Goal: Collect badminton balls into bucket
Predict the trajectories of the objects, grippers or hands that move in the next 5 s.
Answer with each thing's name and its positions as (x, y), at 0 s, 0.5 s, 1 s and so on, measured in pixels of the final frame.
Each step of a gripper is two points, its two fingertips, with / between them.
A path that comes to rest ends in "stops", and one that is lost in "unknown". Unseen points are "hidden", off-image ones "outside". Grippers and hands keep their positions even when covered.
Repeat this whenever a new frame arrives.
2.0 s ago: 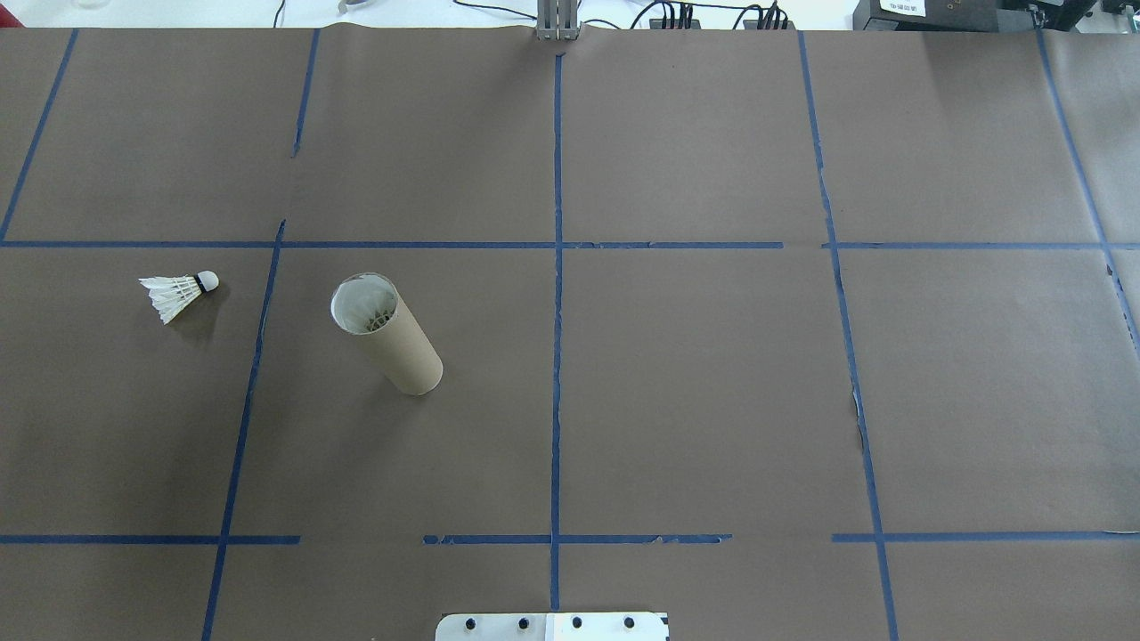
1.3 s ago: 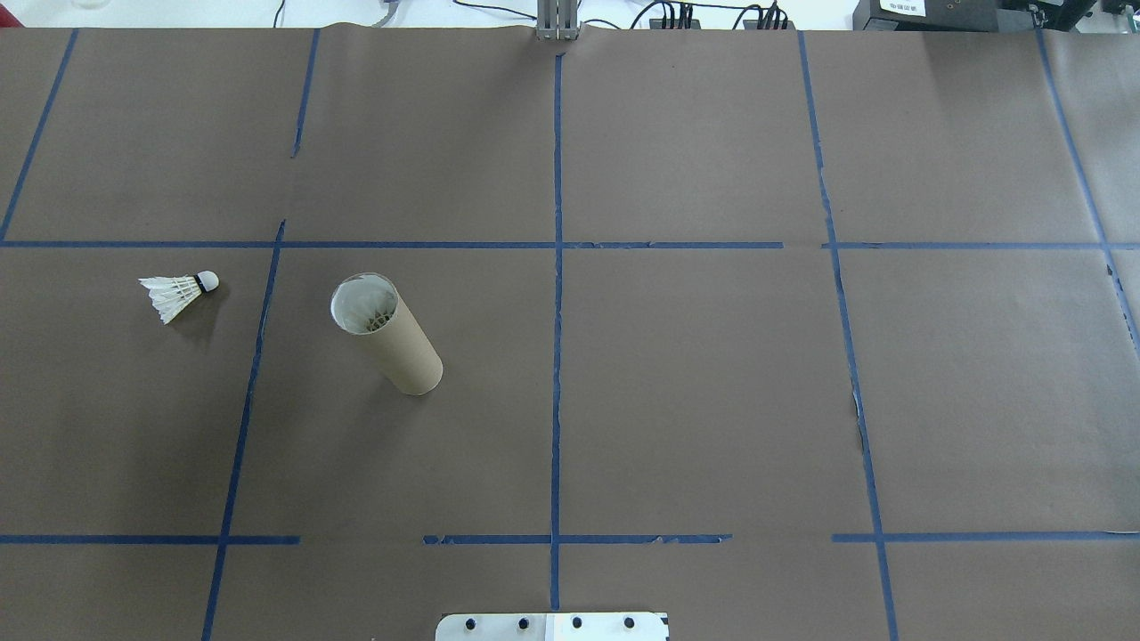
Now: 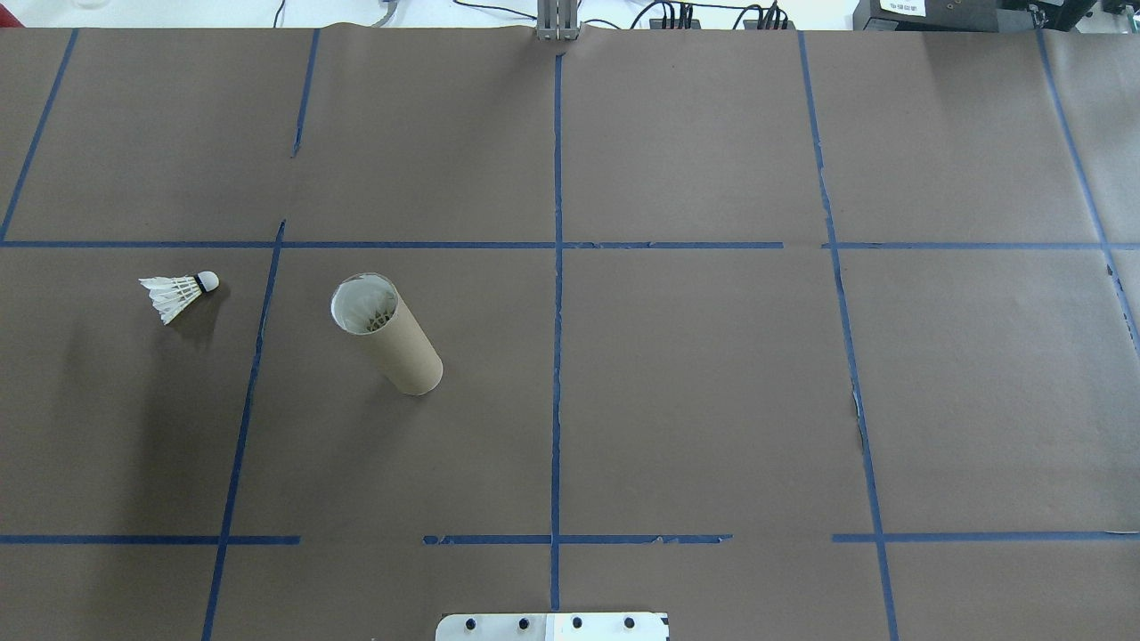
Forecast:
black two-finger gripper: outside outside (110, 242)/(82, 276) (155, 251)/(132, 292) (165, 261)/(143, 296) (171, 272)/(150, 292) (173, 272)/(151, 292) (175, 271)/(155, 291) (176, 271)/(159, 289) (177, 269)/(163, 287) (177, 276)/(171, 288)

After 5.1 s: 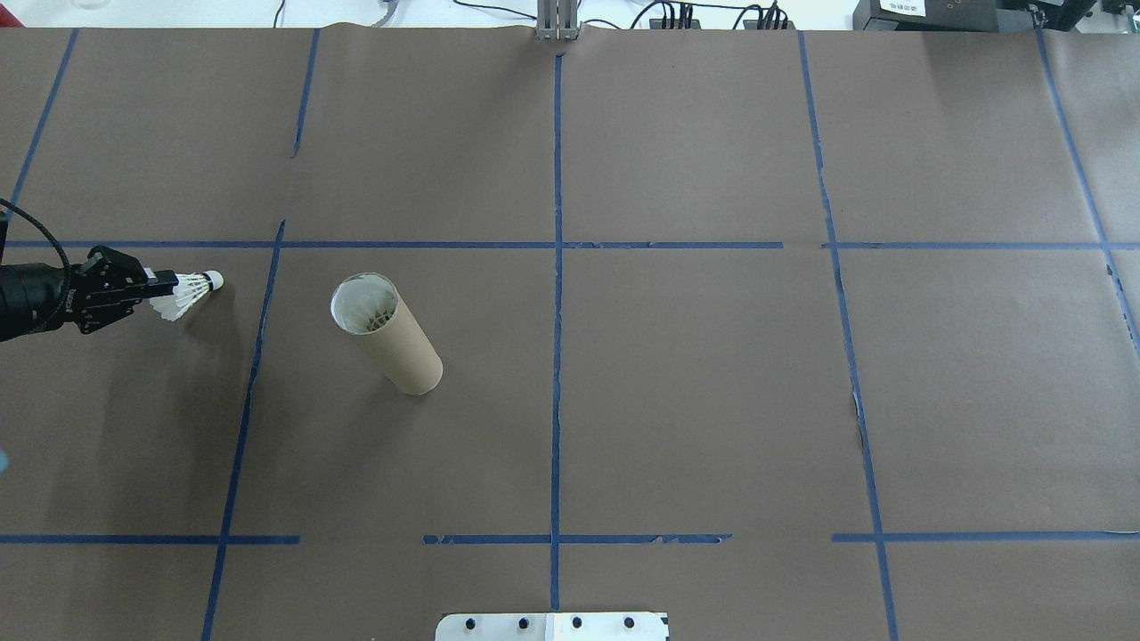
white feather shuttlecock: (183, 292) (177, 331) (174, 334) (178, 326) (183, 323) (187, 320) (235, 287) (283, 289) (308, 297) (325, 306) (334, 308)
black two-finger gripper: (176, 278)/(173, 288) (155, 322)/(154, 327) (150, 325)/(148, 331) (154, 313)/(152, 319) (163, 306)/(160, 313) (173, 299)/(169, 306) (235, 258)/(229, 269) (302, 261)/(295, 269) (336, 270)/(328, 277) (356, 279)/(347, 286) (365, 281)/(349, 294)

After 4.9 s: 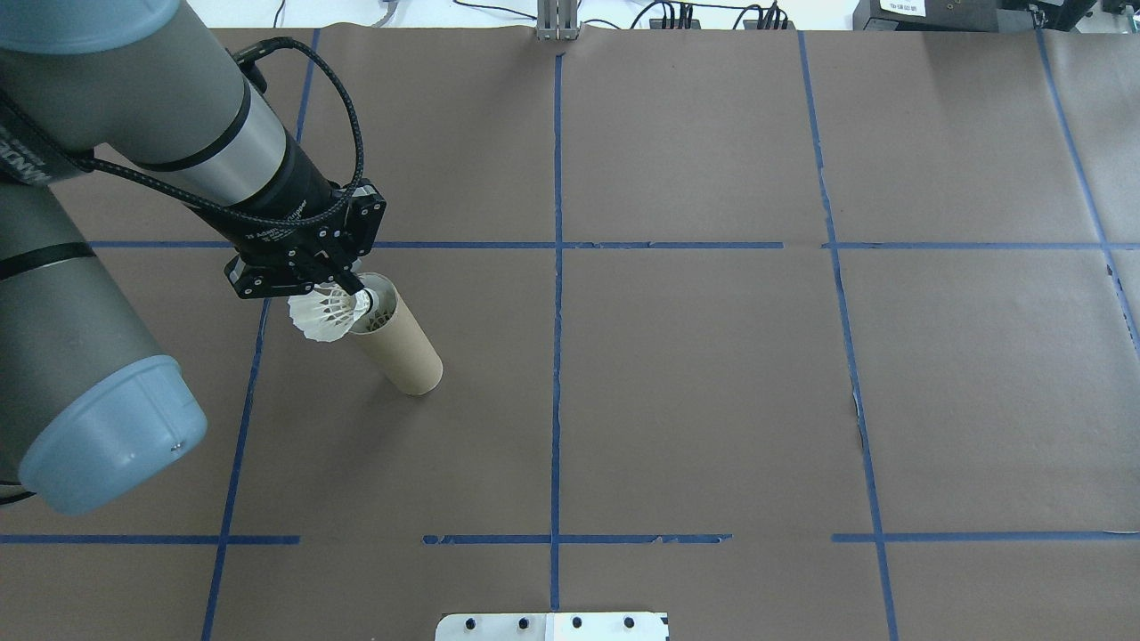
white feather shuttlecock: (328, 310) (363, 301) stops
black two-finger gripper: (362, 283)/(353, 292) (382, 268)/(325, 299) (371, 236)/(271, 271) (202, 172)/(119, 183) (5, 130)/(0, 139) outside outside outside outside outside outside

